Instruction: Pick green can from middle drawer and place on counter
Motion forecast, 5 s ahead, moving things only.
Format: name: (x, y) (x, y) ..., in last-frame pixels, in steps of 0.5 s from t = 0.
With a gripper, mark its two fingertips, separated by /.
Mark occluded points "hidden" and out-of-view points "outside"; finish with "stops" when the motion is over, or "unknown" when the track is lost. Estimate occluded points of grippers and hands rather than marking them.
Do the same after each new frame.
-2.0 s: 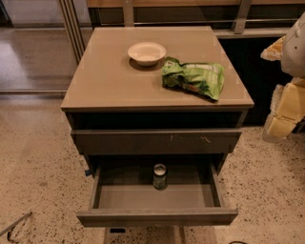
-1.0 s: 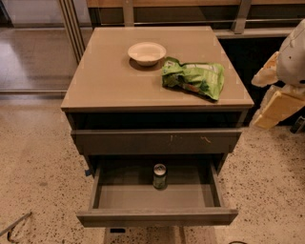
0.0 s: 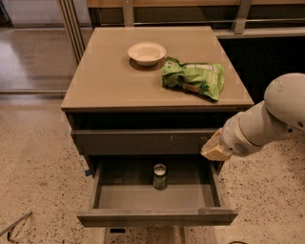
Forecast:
robot gripper: (202, 153)/(203, 149) (202, 156)/(203, 151) (203, 166)/(204, 161) (203, 175)/(204, 170) (201, 176)/(203, 172) (197, 180)/(198, 176) (187, 185)/(189, 181) (177, 186)/(179, 181) (169, 192)/(179, 174) (162, 198)/(180, 166) (160, 196)/(176, 166)

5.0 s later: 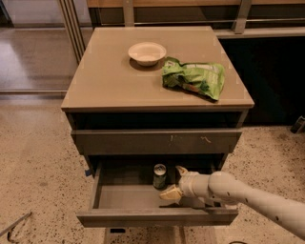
green can: (160, 176) (160, 176) (160, 176) (159, 177) (157, 178) (158, 179) (158, 179) (155, 176) (152, 169) (147, 156) (146, 142)
robot gripper: (160, 196)/(176, 166) (155, 194)/(171, 165) (150, 192)/(166, 163) (147, 188)/(162, 163) (148, 182)/(159, 166) (149, 181)/(160, 166) (149, 181)/(160, 166) (146, 179)/(157, 164) (141, 174)/(153, 157) (135, 161)/(148, 142) (133, 146)/(148, 127)

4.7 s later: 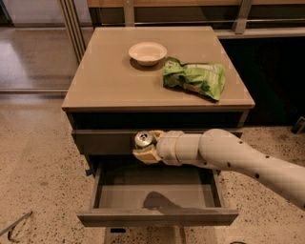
green can: (146, 148) (147, 139) (149, 111) (147, 104) (141, 92) (132, 77) (124, 62) (123, 66) (123, 71) (122, 76) (121, 78)
robot gripper: (133, 152)/(147, 133) (133, 143)/(149, 124) (132, 113)/(152, 94) (131, 106)/(152, 86) (126, 93)/(146, 74) (117, 78)/(137, 60) (109, 62)/(128, 45) (108, 66)/(127, 50) (108, 70)/(126, 54) (108, 74)/(125, 59) (107, 76)/(125, 61)

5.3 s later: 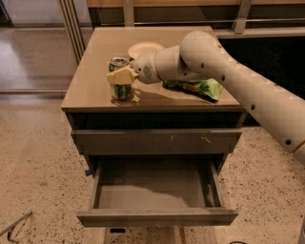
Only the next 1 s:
robot gripper: (106, 76)/(124, 62) (106, 78)/(125, 63) (104, 84)/(125, 64)

